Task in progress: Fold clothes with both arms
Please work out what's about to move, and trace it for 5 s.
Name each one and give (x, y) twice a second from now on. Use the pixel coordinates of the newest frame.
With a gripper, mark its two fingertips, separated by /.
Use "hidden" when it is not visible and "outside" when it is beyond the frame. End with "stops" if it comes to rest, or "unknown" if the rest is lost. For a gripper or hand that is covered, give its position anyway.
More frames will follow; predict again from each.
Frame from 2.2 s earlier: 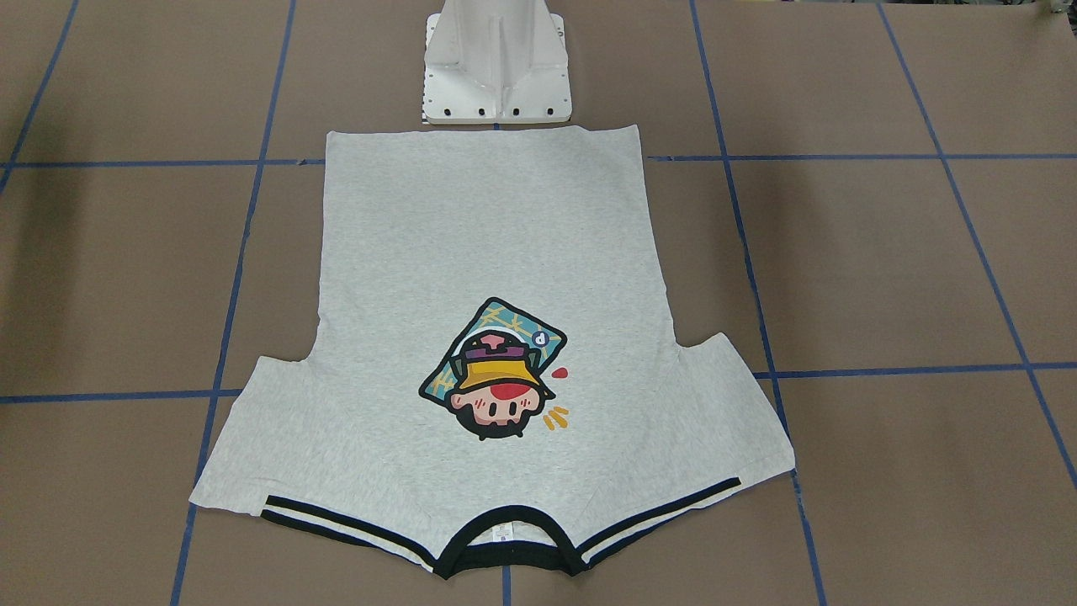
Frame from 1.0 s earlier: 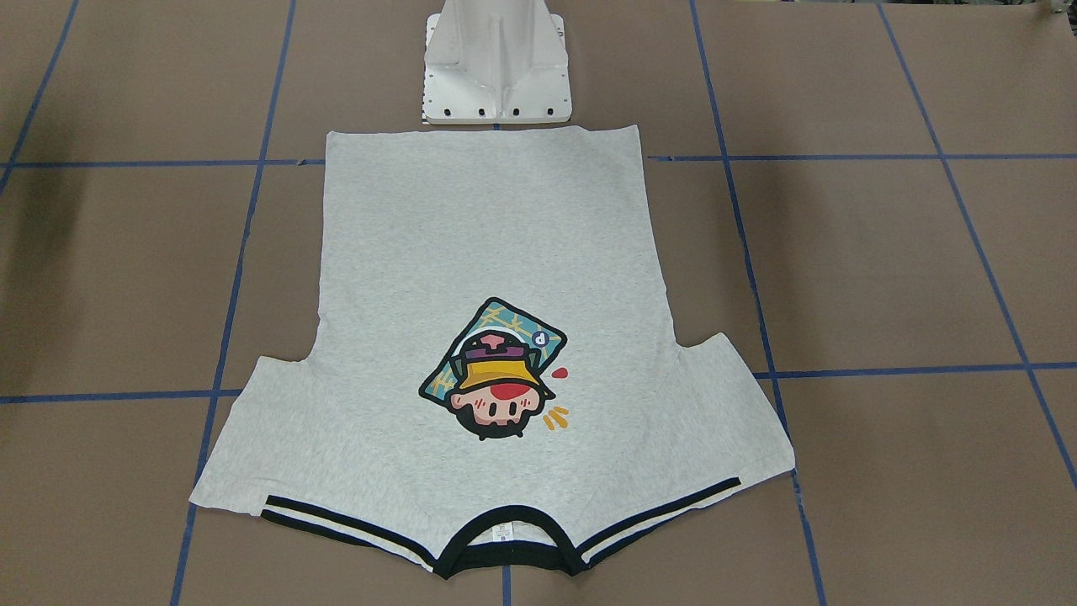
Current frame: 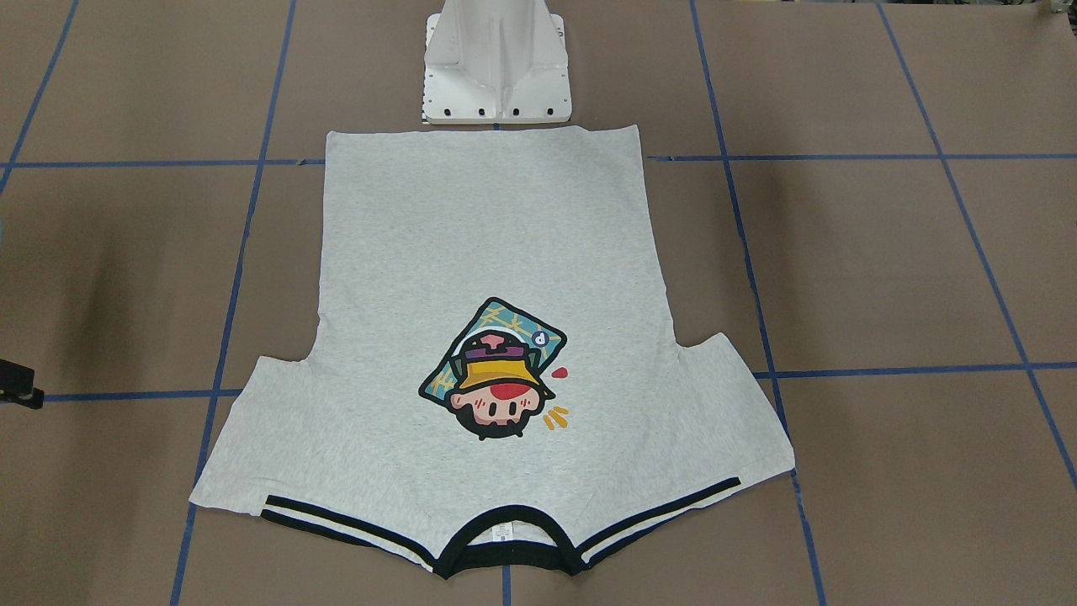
robot's left gripper: outside outside outside outside outside outside outside outside/(1073, 226) outside/(1073, 225) outside/(1071, 221) outside/(1056, 243)
robot's right gripper: (82, 447)/(7, 460) (154, 489)/(87, 496) (193, 493)/(127, 500) (217, 495)/(156, 500) (228, 500)/(176, 504) (215, 499)/(215, 499) (291, 476)/(291, 476) (386, 480)/(385, 480) (381, 497)/(381, 497) (374, 506)/(373, 506) (399, 502)/(360, 499)

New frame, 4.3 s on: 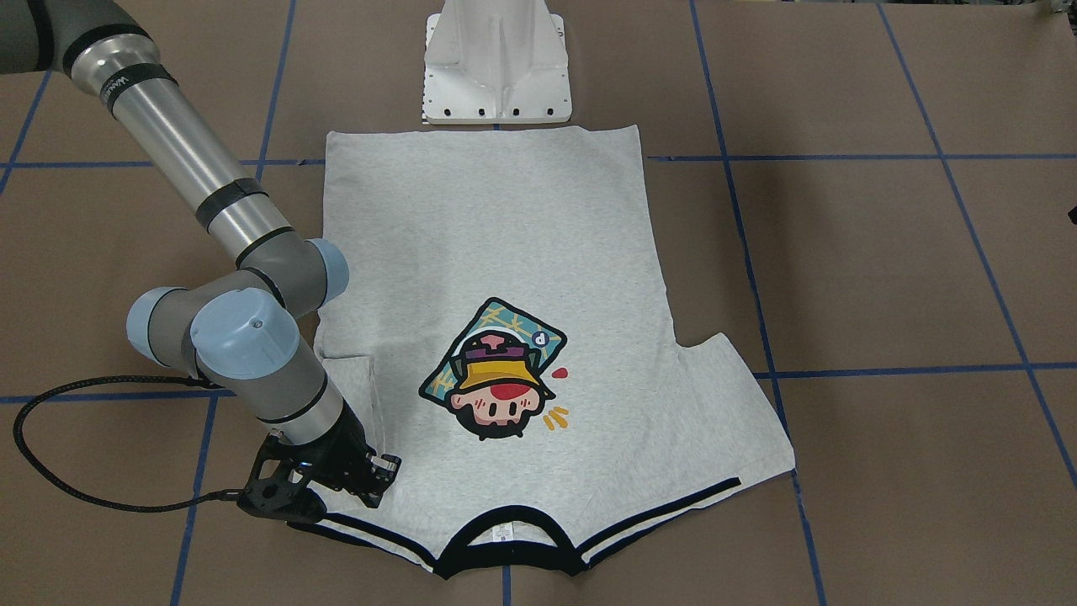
robot's left gripper: outside/(1072, 223) outside/(1071, 226) (1061, 291)/(999, 271) (904, 359)/(849, 346) (832, 448)/(783, 449) (811, 472)/(785, 474) (798, 468)/(774, 469) (783, 465)/(783, 465) (748, 454)/(747, 454) (638, 455)/(637, 455) (616, 481)/(615, 481)
robot's right gripper: (376, 503)/(375, 503) (382, 508)/(365, 506) (396, 466)/(336, 462) (265, 359)/(209, 357) (179, 312)/(133, 316) (170, 307)/(125, 312) (171, 306)/(126, 313) (172, 306)/(127, 312) (172, 307)/(128, 313) (171, 310)/(126, 316) (173, 318)/(128, 323)

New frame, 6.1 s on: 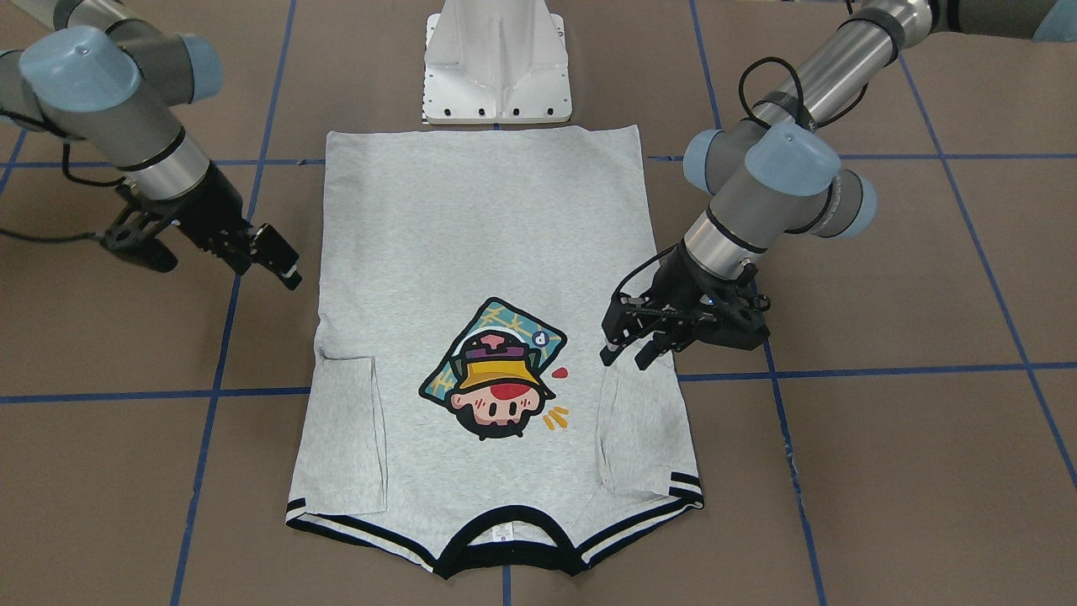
robot's left gripper: (635, 371)/(602, 367) (657, 332)/(625, 325) (662, 323)/(628, 314) (660, 320)/(626, 310) (661, 320)/(626, 310) (661, 319)/(627, 309) (661, 270)/(630, 261) (625, 180)/(595, 181) (634, 132)/(607, 142) (642, 124)/(618, 134) (633, 129)/(626, 132)
robot's right gripper: (294, 290)/(246, 277) (351, 202)/(315, 181) (346, 176)/(318, 151) (346, 157)/(321, 132) (345, 148)/(324, 127) (339, 139)/(335, 134) (341, 124)/(341, 124) (341, 111)/(341, 111) stops

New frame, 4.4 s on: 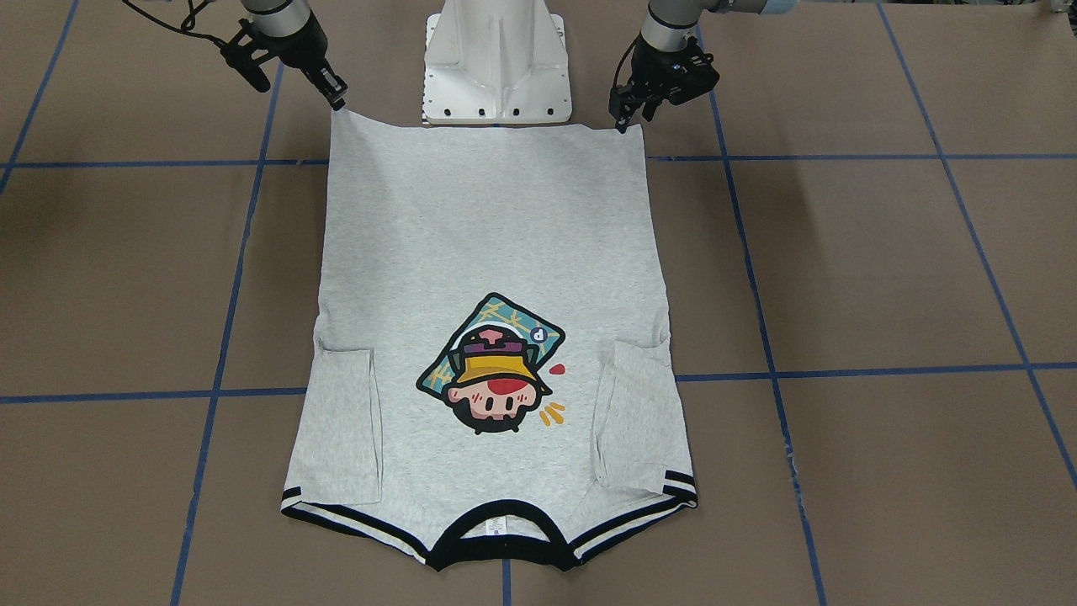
grey cartoon-print T-shirt: (491, 342) (491, 342) (491, 342) (490, 341) (489, 340) (488, 340) (491, 377) (493, 401) (493, 409) stops
robot's left gripper: (642, 124)/(617, 135) (635, 127)/(623, 132) (630, 134)/(630, 134) (626, 101)/(626, 101) (630, 73)/(630, 73) (641, 170)/(641, 170) (679, 313)/(679, 313) (696, 396)/(695, 396) (698, 442)/(698, 442) (706, 457)/(703, 458) (735, 470)/(719, 473)
robot's right gripper: (340, 108)/(340, 108) (340, 109)/(340, 109) (339, 112)/(339, 112) (335, 107)/(335, 107) (310, 99)/(310, 99) (288, 160)/(288, 160) (285, 282)/(285, 282) (289, 403)/(289, 403) (295, 469)/(295, 469) (294, 484)/(291, 481) (305, 482)/(282, 457)

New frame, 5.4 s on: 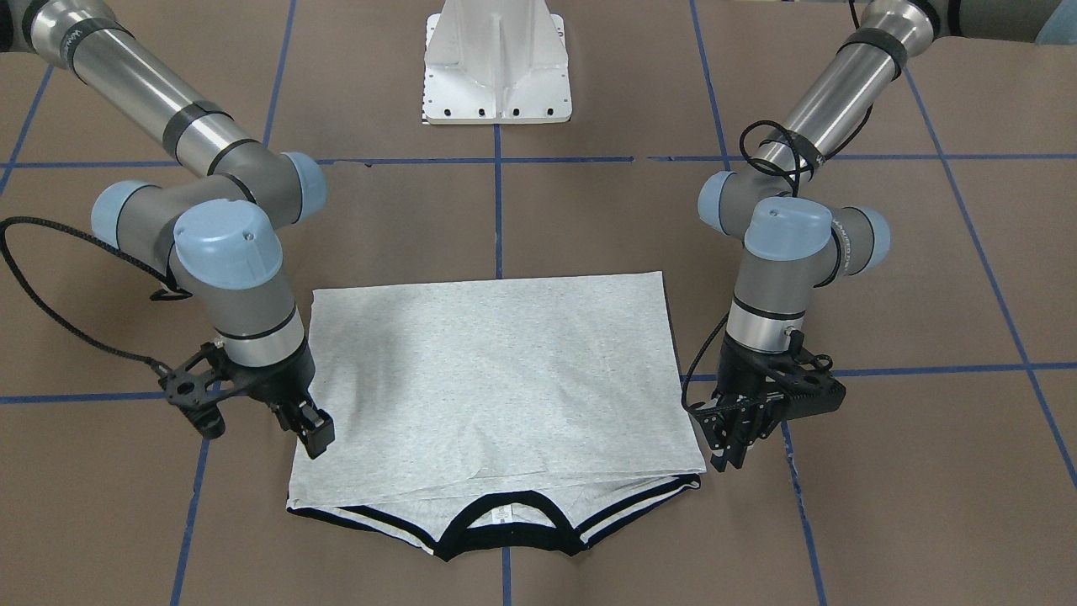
grey cartoon-print T-shirt: (495, 411) (495, 411) (495, 411) (495, 411) (495, 411) (468, 356) (438, 293) (415, 246) (404, 226) stops
robot's left gripper: (727, 463)/(711, 466) (724, 457)/(708, 460) (722, 454)/(706, 456) (722, 453)/(705, 456) (721, 453)/(705, 455) (717, 450)/(701, 453) (681, 401)/(665, 403) (610, 302)/(596, 303) (588, 251)/(568, 255) (595, 225)/(572, 233) (599, 215)/(578, 222)
robot's right gripper: (329, 390)/(306, 366) (335, 327)/(312, 298) (338, 318)/(315, 290) (336, 316)/(315, 291) (331, 306)/(327, 301) (324, 290)/(323, 289) (324, 195)/(323, 194) (338, 59)/(331, 54) (354, 84)/(320, 60) (347, 151)/(313, 120) (346, 174)/(314, 143)

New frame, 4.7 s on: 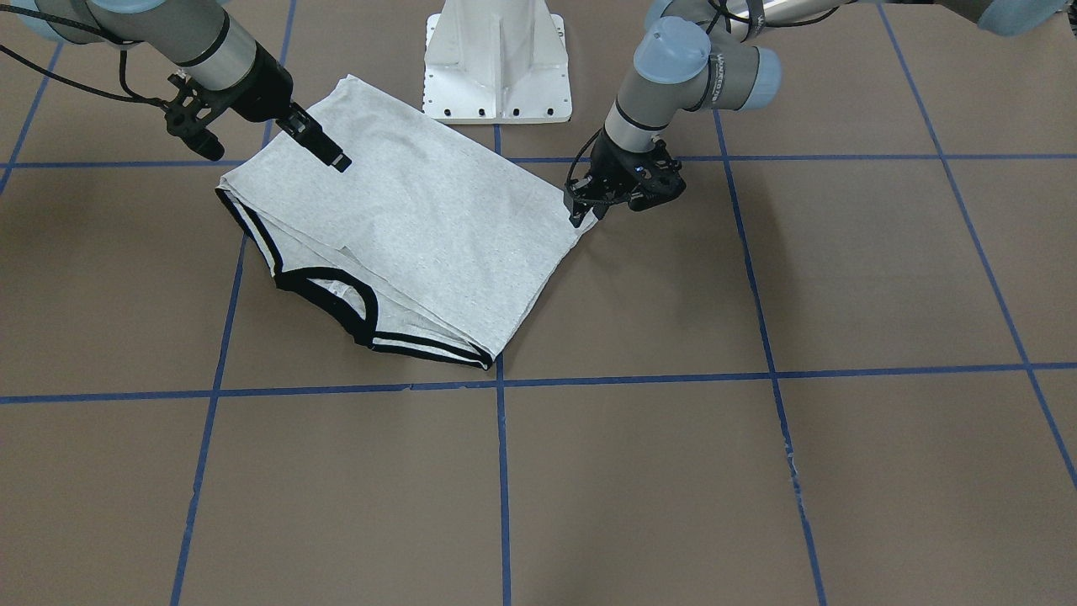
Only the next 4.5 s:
grey cartoon-print T-shirt: (404, 226) (404, 226) (404, 226) (414, 237) (457, 282) (500, 328) (519, 357) (523, 365) stops
robot's left gripper: (594, 221)/(572, 228) (603, 213)/(582, 221) (602, 214)/(586, 220) (591, 214)/(591, 214) (632, 267)/(631, 267) (666, 406)/(665, 406) (663, 493)/(662, 494) (679, 451)/(652, 454) (684, 425)/(656, 428) (684, 419)/(656, 423)
robot's right gripper: (347, 166)/(314, 135) (346, 179)/(313, 147) (335, 214)/(306, 184) (330, 224)/(301, 193) (327, 231)/(298, 201) (360, 223)/(326, 199) (397, 196)/(360, 177) (428, 192)/(394, 173) (444, 199)/(412, 178) (453, 219)/(422, 196)

